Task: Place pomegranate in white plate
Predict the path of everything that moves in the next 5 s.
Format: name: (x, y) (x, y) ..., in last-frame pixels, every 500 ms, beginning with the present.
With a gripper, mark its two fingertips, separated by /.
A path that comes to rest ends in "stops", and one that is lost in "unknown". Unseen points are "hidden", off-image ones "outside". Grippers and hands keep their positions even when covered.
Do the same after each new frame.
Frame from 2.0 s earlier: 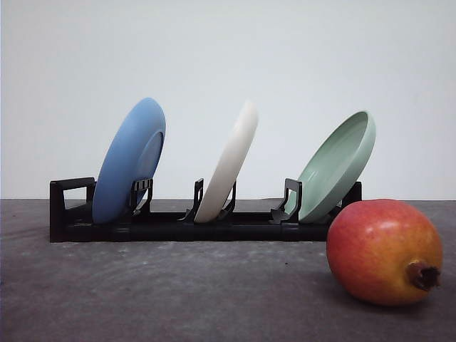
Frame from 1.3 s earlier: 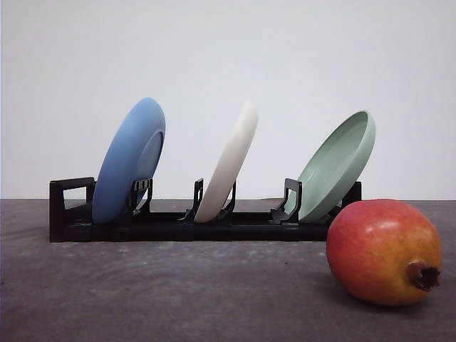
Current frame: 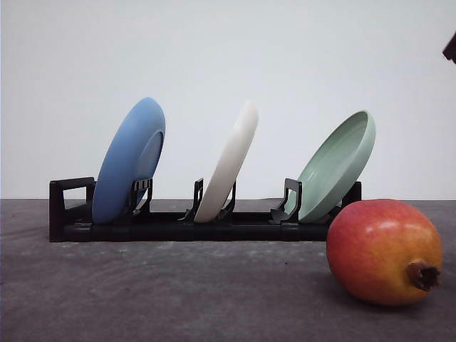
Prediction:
white plate: (227, 162) (227, 162) (227, 162) (227, 162) (227, 162) (222, 139) (218, 117) (197, 71) (170, 51) (127, 99) (153, 195)
left gripper: outside (40, 38)/(63, 15) (139, 61)/(177, 41) (209, 111)/(252, 109) (227, 151)/(266, 155) (226, 126)/(254, 128) (226, 100)/(242, 101) (205, 38)/(217, 38) outside (133, 78)/(145, 78) (143, 203)/(150, 218)
right gripper: (444, 55)/(454, 62) (424, 39)/(429, 45) stops

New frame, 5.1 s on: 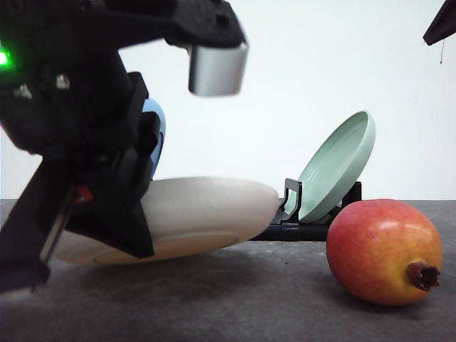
white plate: (160, 221) (148, 259) (142, 270) (136, 278) stops
red pomegranate: (384, 252) (384, 252) (384, 252) (384, 252) (384, 252) (384, 252) (384, 252) (380, 243) (362, 221) (221, 197) (157, 229)
left gripper: (145, 237)/(152, 255) (114, 255)/(99, 300) (67, 176)/(74, 196) (20, 88)/(54, 78) outside outside outside outside outside outside outside
right gripper: (424, 39)/(429, 45) (424, 39)/(429, 45) (425, 41)/(430, 46) (426, 42)/(431, 48) (422, 45)/(431, 52) (399, 112)/(455, 143) (354, 197)/(439, 209) (326, 237)/(426, 236) (308, 225)/(405, 218) (176, 203)/(261, 197) (109, 239)/(197, 228)

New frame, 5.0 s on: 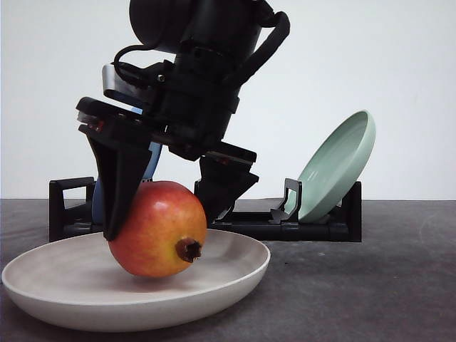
red pomegranate: (157, 229) (152, 239) stops
right gripper: (109, 239)/(197, 227) (101, 242)/(194, 234) (90, 170)/(180, 182) (165, 129)/(245, 154) (315, 110)/(382, 135) (400, 106)/(451, 122) (424, 113)/(432, 119) stops

